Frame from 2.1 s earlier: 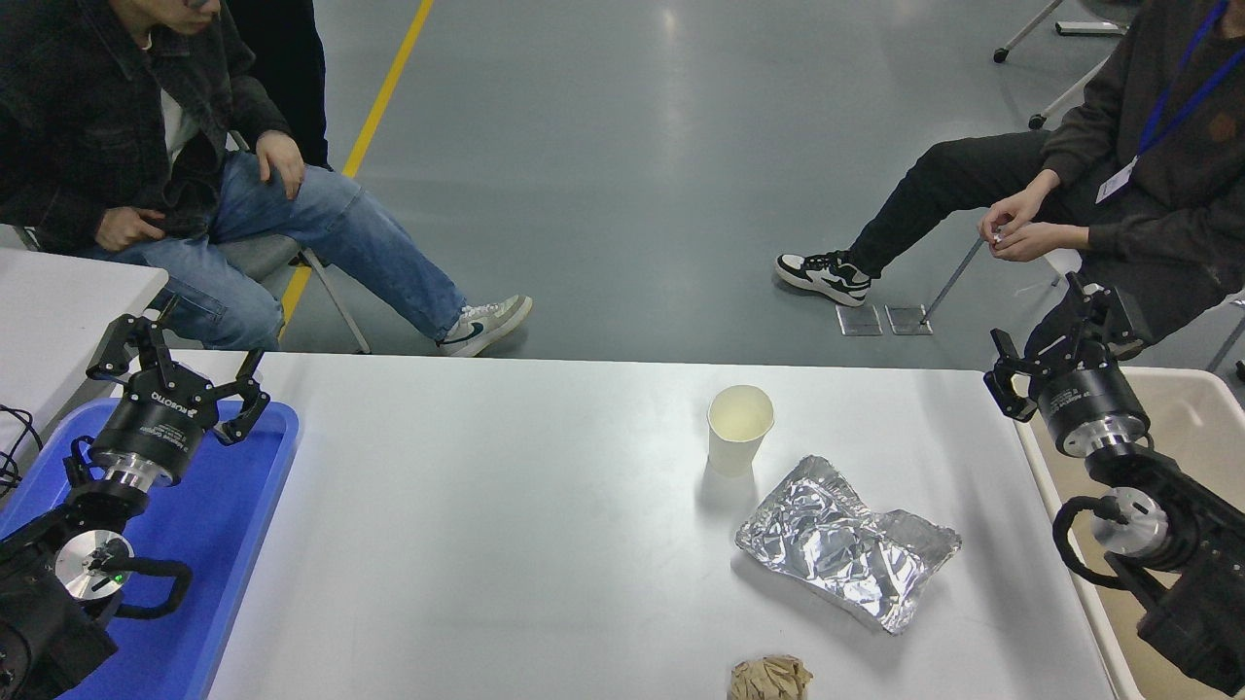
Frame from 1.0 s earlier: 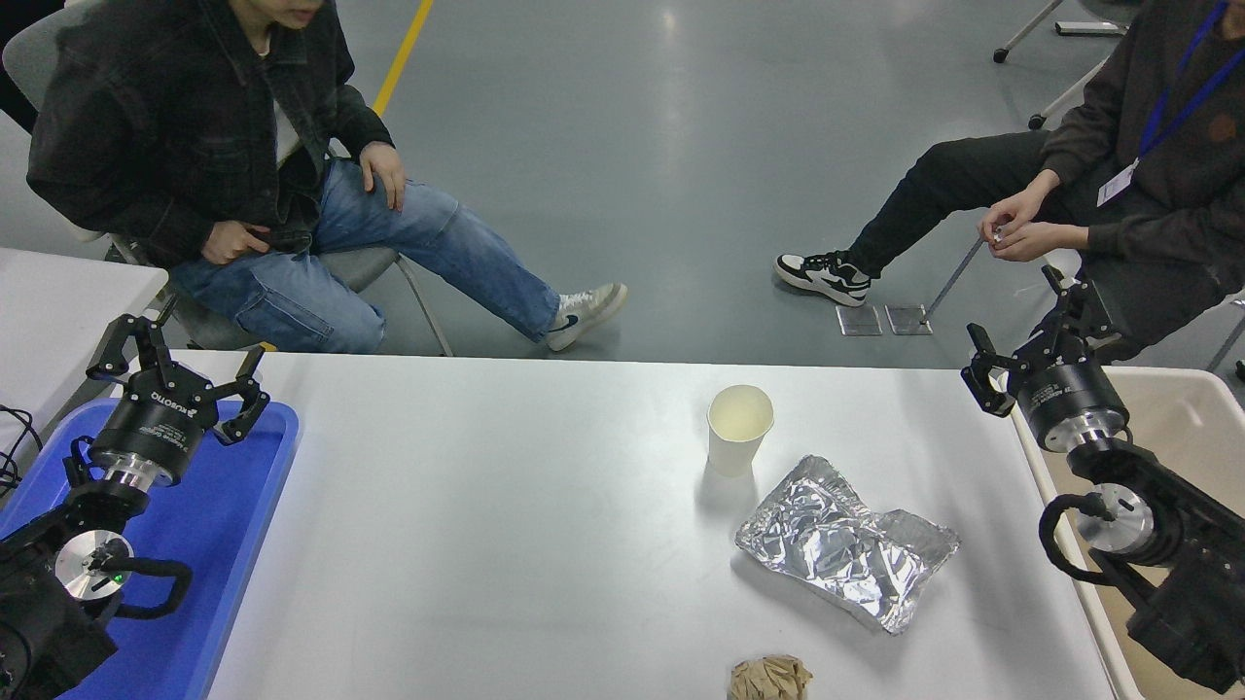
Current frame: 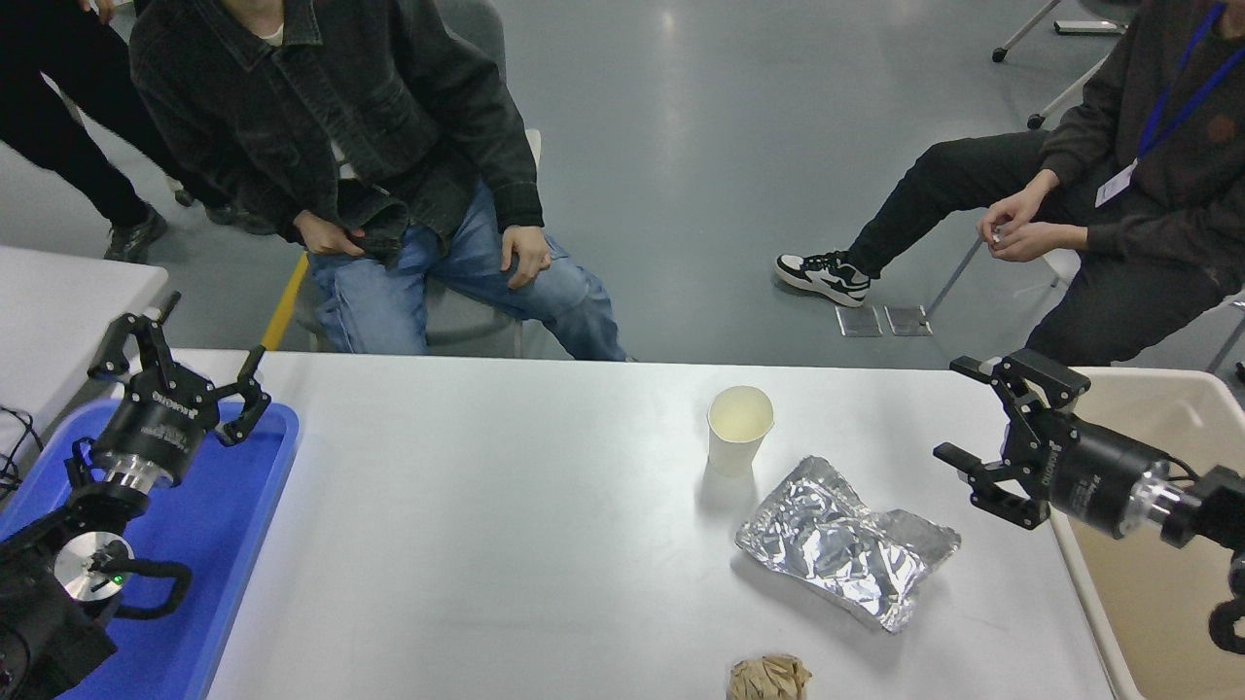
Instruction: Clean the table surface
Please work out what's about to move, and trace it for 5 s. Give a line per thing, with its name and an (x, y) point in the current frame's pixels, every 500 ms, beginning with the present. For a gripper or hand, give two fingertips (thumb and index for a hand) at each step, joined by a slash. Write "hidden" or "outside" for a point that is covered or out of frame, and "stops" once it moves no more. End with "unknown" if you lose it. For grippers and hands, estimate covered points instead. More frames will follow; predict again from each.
white paper cup: (737, 430) (737, 430) (737, 430) (737, 430) (737, 430) (737, 430) (737, 430) (737, 430) (730, 428) (711, 423) (709, 417)
left hand of person in denim jacket: (364, 235)/(362, 253) (459, 232)/(452, 253) (437, 173)/(404, 193) (497, 181)/(481, 194) (541, 167)/(523, 181) (623, 243)/(600, 268) (643, 263)/(621, 285) (642, 262)/(623, 279) stops
right hand of person in denim jacket: (504, 268)/(512, 288) (588, 268)/(592, 285) (671, 268)/(675, 284) (732, 274)/(741, 294) (755, 282)/(763, 309) (779, 285)/(789, 316) (785, 289)/(798, 320) stops
robot's right gripper: (943, 367)/(928, 447) (872, 456)/(892, 523) (826, 454)/(869, 514) (799, 419)/(838, 488) (752, 387)/(785, 458) (737, 397)/(772, 464) (728, 392)/(759, 454) (725, 405)/(748, 452) (729, 427)/(739, 446) (744, 442)/(744, 442) (738, 433)/(738, 433)

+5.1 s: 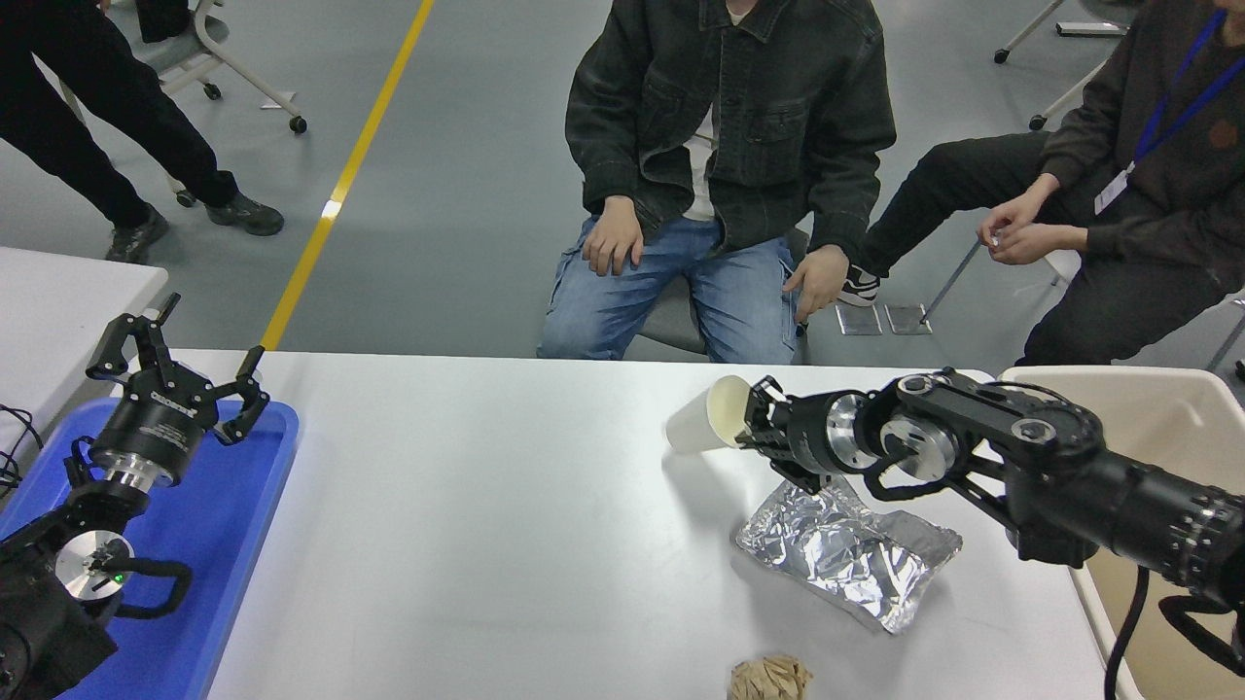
white paper cup: (708, 416) (780, 419) (887, 400) (1058, 373) (1173, 388) hidden (1233, 480) (1220, 489) (1200, 505) (1195, 511) hidden
left hand of person in denim jacket: (638, 261)/(619, 272) (632, 276)/(605, 296) (628, 325)/(603, 352) (630, 323)/(603, 348) (622, 324)/(602, 351) (611, 331)/(601, 358) (568, 303)/(569, 333) (496, 257)/(501, 286) (432, 234)/(436, 264) (399, 229)/(404, 260) (392, 227)/(393, 256)
right hand of person in denim jacket: (784, 290)/(798, 321) (784, 290)/(798, 321) (798, 300)/(810, 327) (827, 321)/(838, 340) (815, 309)/(825, 325) (769, 275)/(779, 290) (684, 224)/(694, 243) (607, 192)/(619, 212) (539, 173)/(555, 193) (501, 165)/(519, 184) (493, 163)/(513, 184)
robot's right gripper: (737, 434)/(737, 434) (812, 434)/(812, 434) (918, 413)/(918, 413) (1094, 385)/(1094, 385) outside outside outside outside (1231, 525)/(1231, 525) (1220, 522)/outside (1211, 502)/outside

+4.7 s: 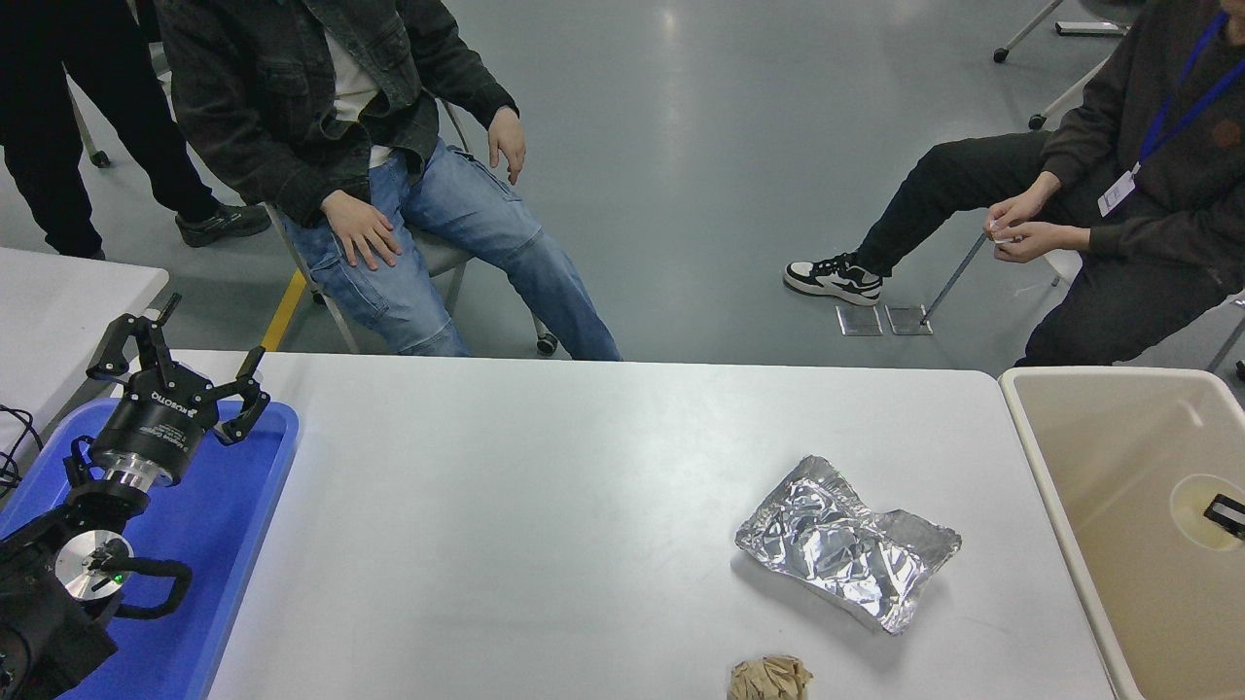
left hand of person in denim jacket: (391, 227)/(397, 259) (393, 227)/(391, 255) (410, 223)/(411, 252) (440, 229)/(441, 257) (465, 235)/(465, 263) (494, 243)/(490, 270) stops
right hand of person in denim jacket: (492, 163)/(512, 183) (494, 163)/(514, 185) (516, 168)/(535, 187) (548, 175)/(566, 191) (577, 179)/(594, 195) (605, 185)/(624, 202) stops
robot's right gripper: (1206, 504)/outside (1215, 500)/outside outside outside (1193, 319)/(1166, 393) (1110, 249)/(1048, 315) (1043, 262)/(973, 319) (1020, 268)/(953, 325) (947, 275)/(906, 346) (912, 399)/(932, 474) (904, 492)/(962, 548)

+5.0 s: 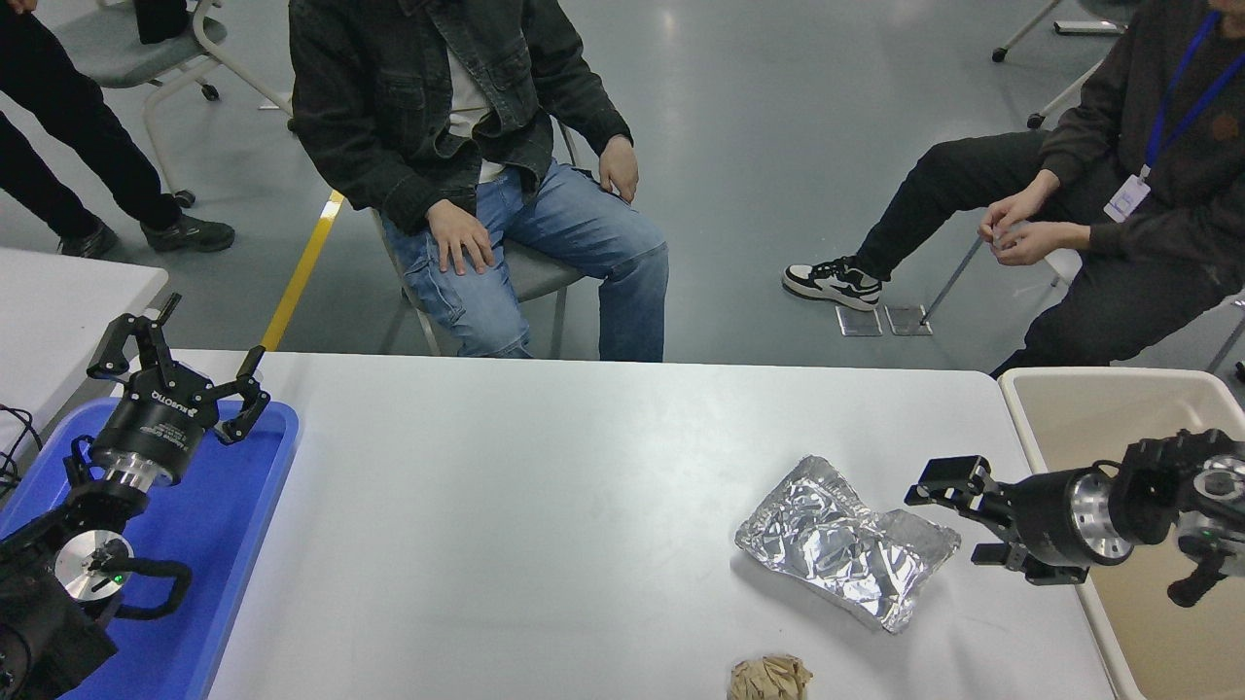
crumpled aluminum foil tray: (846, 542) (846, 542) (846, 542) (846, 542) (846, 542) (845, 544) (853, 534) (894, 499) (956, 461) (1021, 427) (1100, 397)
right hand of person in denim jacket: (603, 185)/(624, 200) (603, 185)/(624, 200) (603, 185)/(624, 200) (603, 185)/(624, 200) (603, 185)/(624, 200) (603, 185)/(624, 200) (572, 109)/(588, 118) (529, 2)/(539, 0) stops
robot's right gripper: (904, 490)/(962, 548) (909, 517)/(976, 568) (870, 548)/(932, 600) (876, 557)/(936, 605) (881, 570)/(914, 597) (896, 589)/(896, 589) (899, 589)/(899, 589) (944, 548)/(944, 548) (1019, 503)/(1019, 503) (1089, 468)/(1089, 468) (1173, 446)/(1173, 446)

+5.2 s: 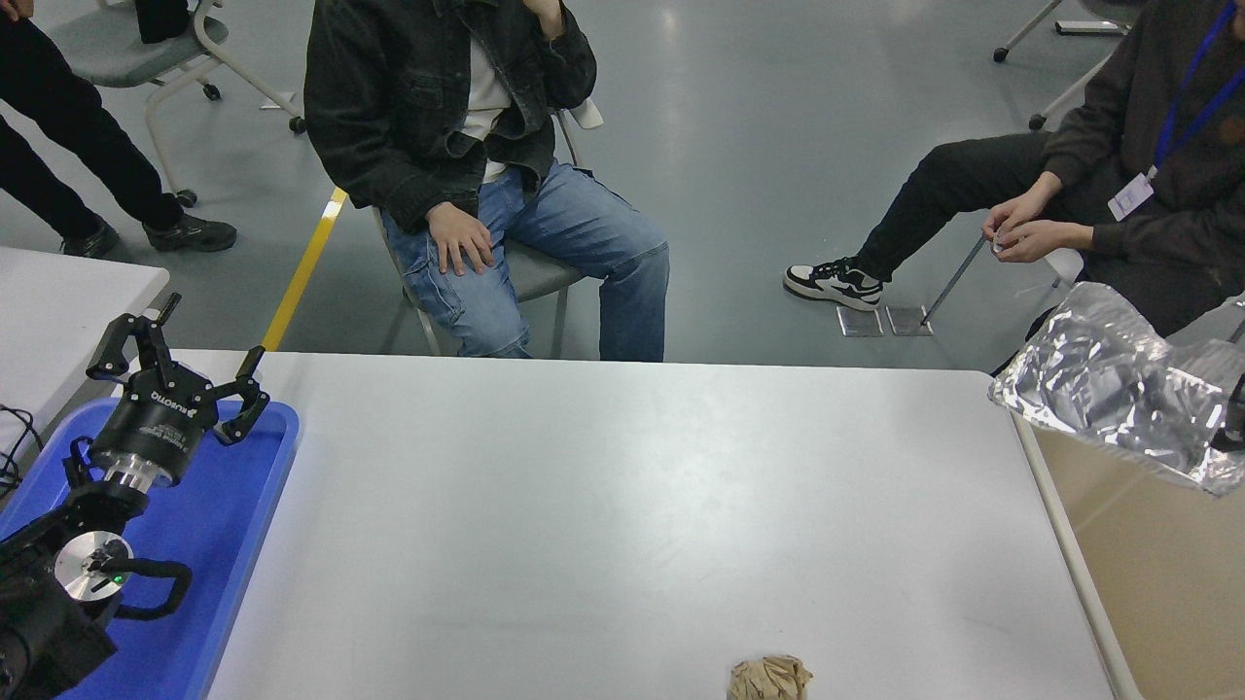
crumpled aluminum foil tray: (1136, 385) (1219, 383) (1235, 407) (1235, 448) (1204, 503) (1191, 508) (1160, 530) hidden hidden hidden hidden
robot's right gripper: (1219, 435)/(1219, 435) outside outside outside outside outside (1240, 520)/outside outside outside outside (1114, 341)/(1082, 412)

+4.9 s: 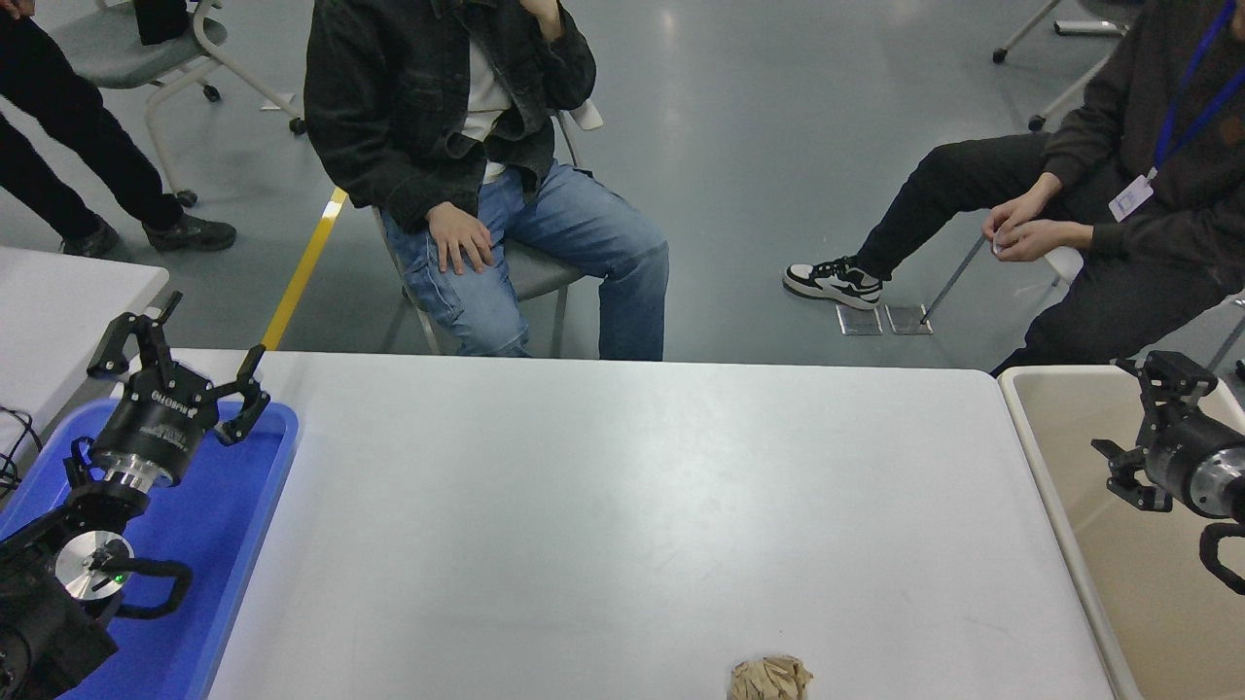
robot's right gripper: (1130, 359)/(1104, 432) (1033, 288)/(980, 352) (1016, 299)/(960, 357) (993, 301)/(936, 357) (939, 300)/(899, 363) (852, 346)/(856, 412) (751, 407)/(789, 445) (704, 580)/(756, 551) (704, 633)/(739, 559) outside/(735, 621) outside/(724, 640)

